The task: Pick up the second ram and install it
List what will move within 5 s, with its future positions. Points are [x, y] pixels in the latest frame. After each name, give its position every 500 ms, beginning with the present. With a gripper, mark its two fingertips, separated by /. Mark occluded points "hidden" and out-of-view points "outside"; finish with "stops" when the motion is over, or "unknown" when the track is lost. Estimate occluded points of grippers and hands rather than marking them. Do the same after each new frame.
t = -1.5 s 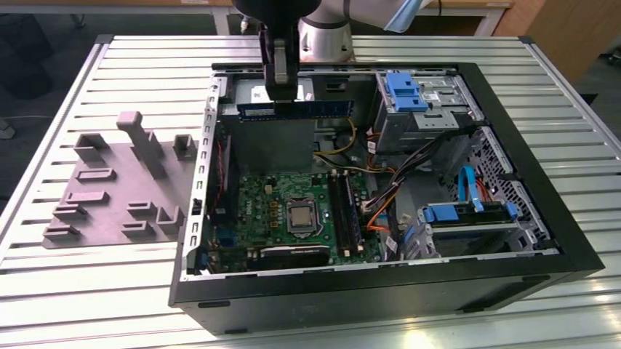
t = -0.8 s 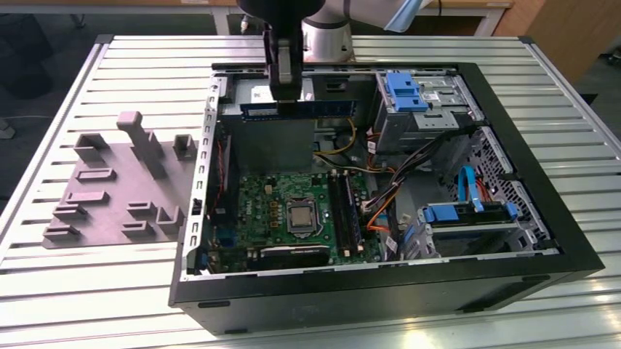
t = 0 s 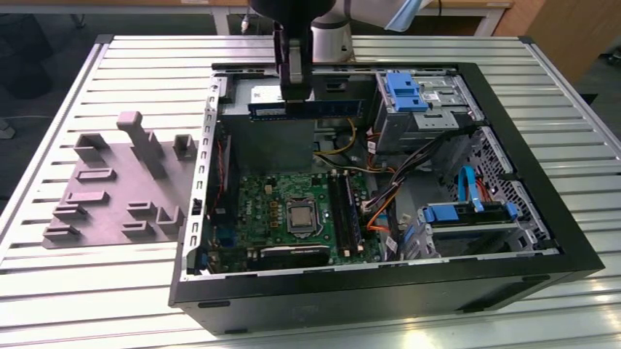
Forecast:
blue RAM stick: [307, 111] [310, 111] [313, 111] [317, 111] stops
gripper: [295, 119]/[295, 121] [298, 118]/[298, 121] [302, 118]/[302, 121] [305, 118]/[306, 121] stops

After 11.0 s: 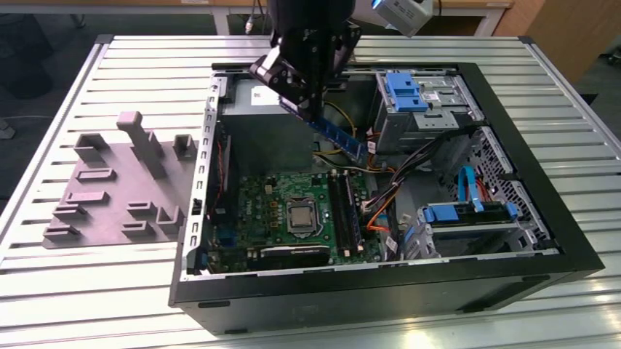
blue RAM stick: [319, 124] [319, 125] [318, 127] [318, 128] [317, 129] [316, 130] [314, 132] [313, 133] stops

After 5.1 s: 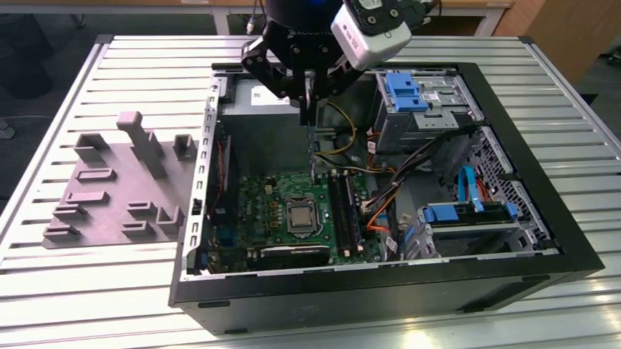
blue RAM stick: [310, 134] [312, 134] [315, 135] [318, 136] [318, 136] [318, 136] [322, 136] [327, 138] [330, 140] stops
gripper: [310, 129]/[307, 129] [312, 129]/[309, 129] [318, 130]/[315, 130] [320, 131]/[316, 131] [320, 131]/[316, 131] [320, 131]/[316, 131] [322, 131]/[318, 131] [327, 132]/[323, 132] [330, 134]/[327, 134] stops

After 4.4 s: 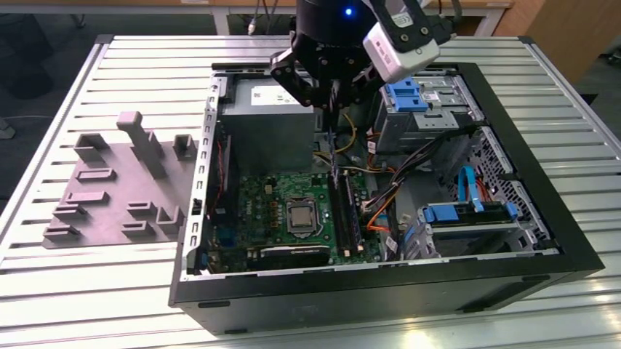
blue RAM stick: [331, 142] [331, 142] [332, 144] [334, 147] [337, 151] [340, 155] [341, 158] [343, 160] [343, 162] stops
gripper: [331, 135]/[327, 135] [331, 136]/[327, 136] [330, 137]/[327, 137] [330, 138]/[327, 138] [332, 141]/[328, 141] [336, 145]/[332, 145] [341, 149]/[338, 150] stops

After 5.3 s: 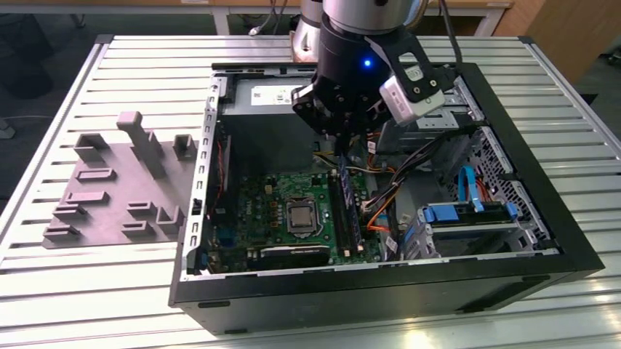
blue RAM stick: [344, 168] [344, 168] [344, 168] [344, 169] [344, 171] [343, 174] [343, 174] [342, 176] [342, 180] stops
gripper: [342, 157]/[339, 157] [341, 158]/[338, 158] [341, 158]/[338, 158] [341, 157]/[338, 158] [341, 159]/[337, 159] [340, 163]/[337, 163] [340, 164]/[337, 165] [340, 165]/[337, 165] [340, 167]/[337, 168] [339, 171]/[336, 171] [338, 174]/[335, 174]

